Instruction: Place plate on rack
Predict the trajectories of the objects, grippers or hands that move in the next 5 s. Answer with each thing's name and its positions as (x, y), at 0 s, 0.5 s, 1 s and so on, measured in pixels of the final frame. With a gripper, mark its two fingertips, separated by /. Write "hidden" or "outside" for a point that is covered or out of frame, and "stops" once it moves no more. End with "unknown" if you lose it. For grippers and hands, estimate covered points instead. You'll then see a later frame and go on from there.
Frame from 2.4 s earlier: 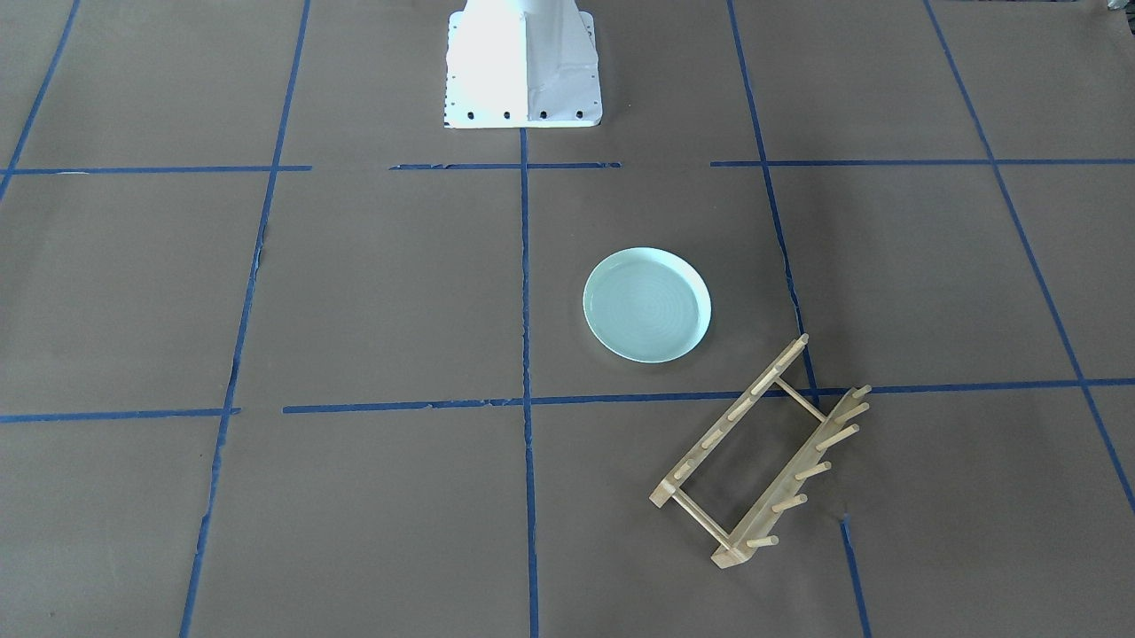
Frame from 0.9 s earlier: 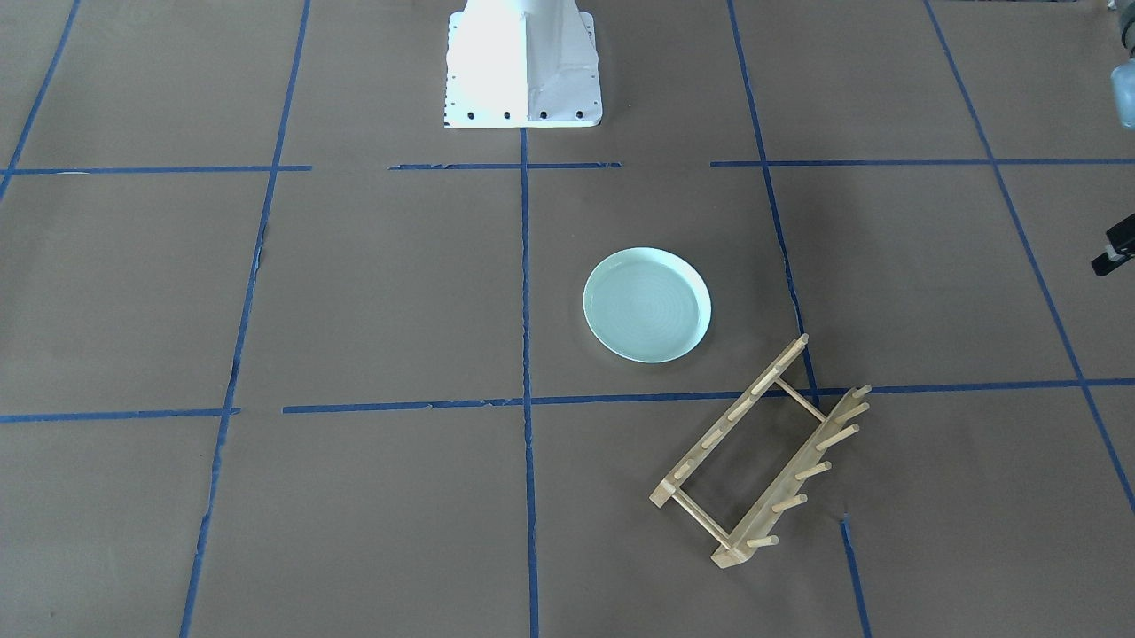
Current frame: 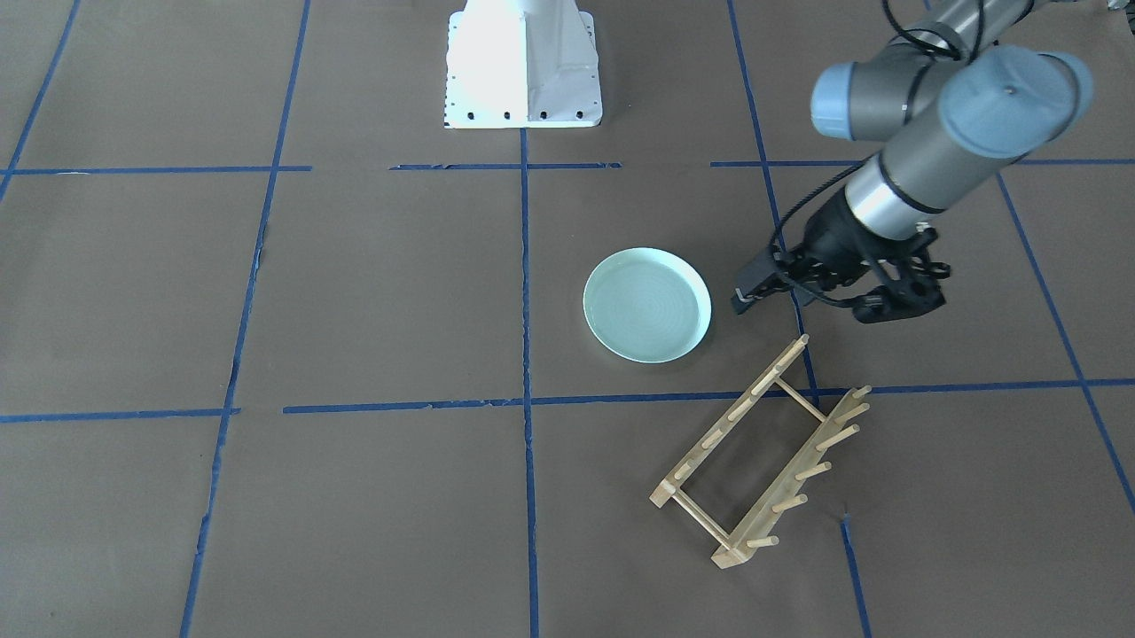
light mint plate: (647, 305) (647, 305) (647, 305) (647, 305) (643, 304) (634, 303) (626, 302) (621, 324) (657, 355) (736, 409) (780, 432)
robot's left gripper: (791, 301)/(732, 307) (665, 331)/(601, 343) (624, 322)/(566, 332) (610, 313)/(559, 320) (603, 310)/(565, 315) (588, 312)/(582, 313) (566, 303)/(564, 303) (557, 304)/(555, 304) (631, 313)/(630, 312) (726, 369)/(725, 368) (777, 392)/(776, 391)

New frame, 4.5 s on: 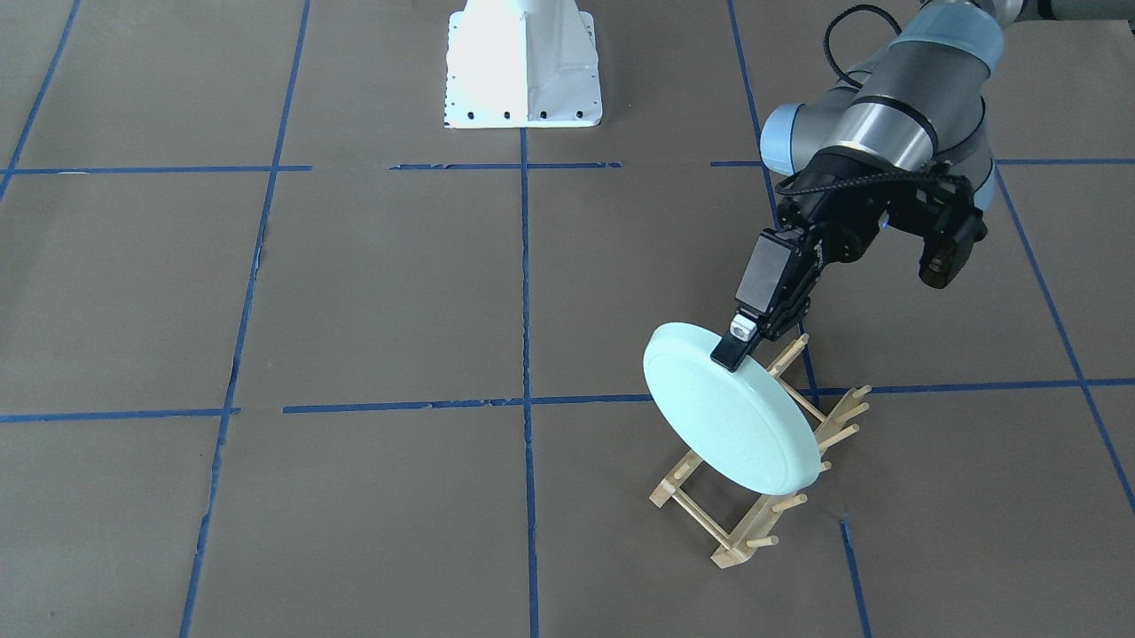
light mint plate: (732, 408) (777, 431) (801, 447) (817, 463) (814, 476) (803, 481) (780, 476) (762, 471) (758, 471) (750, 481) (745, 487)
robot's left gripper: (720, 364)/(719, 363) (774, 390)/(774, 389) (800, 410)/(799, 409) (813, 431)/(813, 431) (811, 444)/(810, 444) (804, 458)/(804, 458) (773, 452)/(772, 451) (751, 449)/(750, 448) (748, 449)/(747, 448) (758, 451)/(747, 445) (862, 467)/(823, 464)

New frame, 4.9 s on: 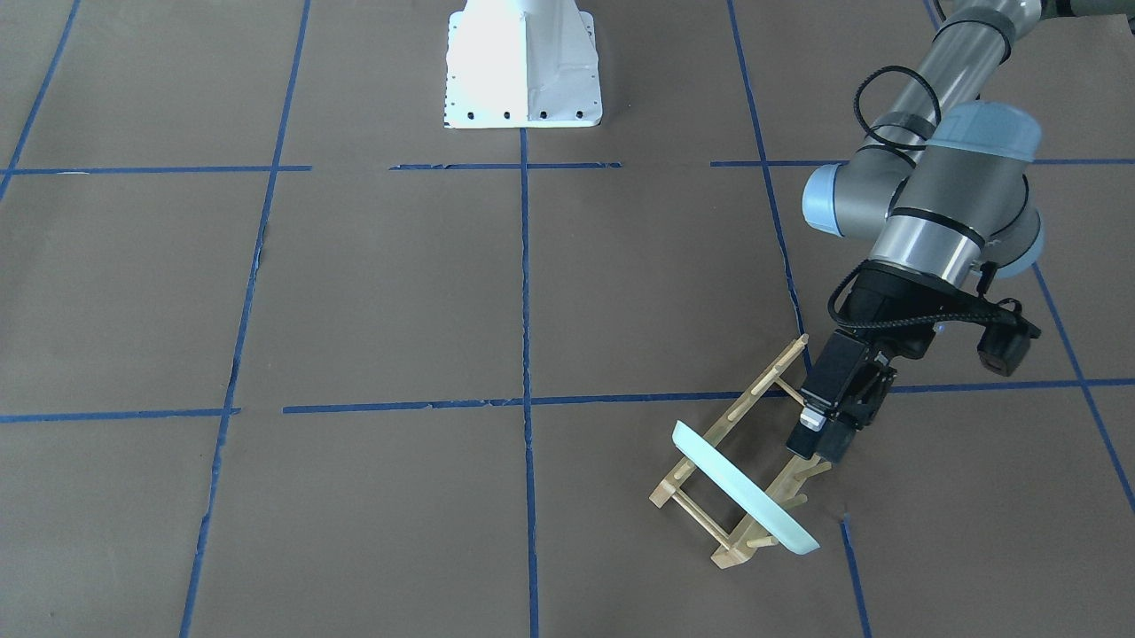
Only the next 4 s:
robot's left gripper: (822, 460)/(795, 453) (1041, 448)/(973, 448) outside outside outside outside outside stops

